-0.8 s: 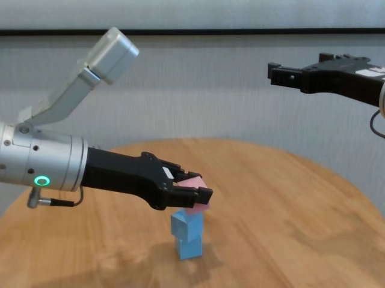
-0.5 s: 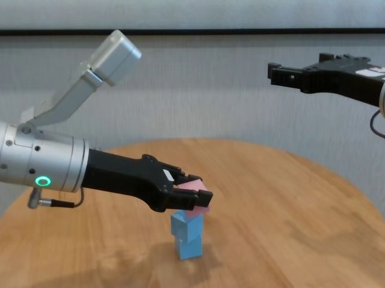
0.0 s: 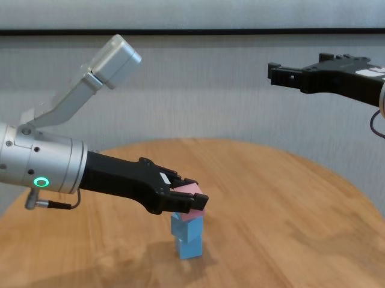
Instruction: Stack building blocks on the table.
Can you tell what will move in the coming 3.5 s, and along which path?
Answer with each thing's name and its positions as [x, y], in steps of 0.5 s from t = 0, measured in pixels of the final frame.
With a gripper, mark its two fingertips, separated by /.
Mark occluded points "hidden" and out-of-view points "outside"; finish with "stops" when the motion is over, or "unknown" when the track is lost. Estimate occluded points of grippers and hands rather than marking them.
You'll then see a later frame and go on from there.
robot's left gripper: [199, 181]/[207, 193] [199, 183]/[207, 195] [200, 183]/[208, 195] [198, 180]/[211, 198] [196, 166]/[216, 192] [174, 123]/[200, 145] [128, 88]/[160, 110] [123, 86]/[156, 109]

